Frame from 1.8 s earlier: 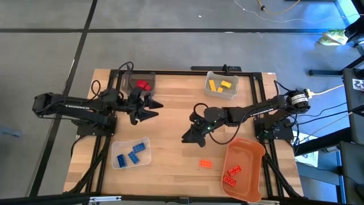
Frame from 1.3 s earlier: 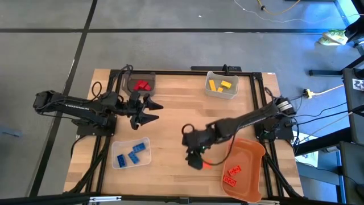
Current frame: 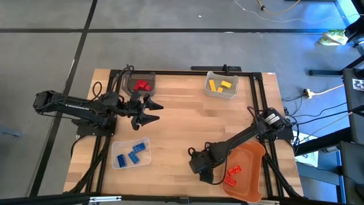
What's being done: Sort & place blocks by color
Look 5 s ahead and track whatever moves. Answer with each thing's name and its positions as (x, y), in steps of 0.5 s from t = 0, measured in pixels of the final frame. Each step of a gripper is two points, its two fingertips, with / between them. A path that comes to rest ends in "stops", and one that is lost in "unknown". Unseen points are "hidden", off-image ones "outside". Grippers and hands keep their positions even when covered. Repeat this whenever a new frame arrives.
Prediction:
orange brick: hidden hidden hidden hidden hidden (207, 140) (206, 143) (209, 157) (230, 168) (237, 162) (235, 155)
robot's right gripper: (205, 169)/(206, 162) (206, 167)/(207, 160) (204, 168)/(206, 162) (205, 168)/(206, 163) (201, 153)/(202, 148) (204, 145)/(206, 140) (206, 141)/(207, 137) (205, 155)/(204, 151) (236, 181)/(237, 178) (239, 165)/(245, 161) (238, 169)/(244, 164)

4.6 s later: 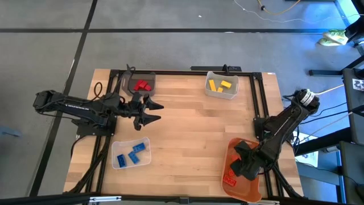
orange brick: (237, 160) (234, 154) stops
robot's left gripper: (164, 108)/(161, 117) (164, 107)/(161, 117) (162, 110)/(158, 119) (162, 111)/(157, 120) (162, 109)/(158, 119) (162, 109)/(158, 119) (162, 109)/(158, 119) (162, 111)/(158, 120) (145, 105)/(145, 105) (146, 115)/(146, 115) (139, 115)/(139, 115)
robot's right gripper: (238, 165)/(244, 160) (236, 171)/(241, 165) (218, 142)/(221, 136) (214, 130)/(210, 125) (216, 112)/(212, 106) (223, 99)/(220, 94) (223, 99)/(221, 94) (223, 101)/(221, 95) (222, 101)/(220, 96) stops

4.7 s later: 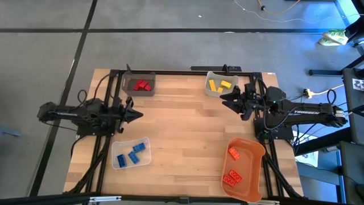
robot's right gripper: (222, 102)/(220, 97) (222, 103)/(220, 98) (222, 103)/(220, 98) (221, 105)/(219, 100) (223, 108)/(221, 104) (233, 104)/(233, 104) (229, 104)/(229, 104) (233, 106)/(233, 106) (228, 111)/(228, 111) (228, 114)/(228, 114) (228, 115)/(228, 114)

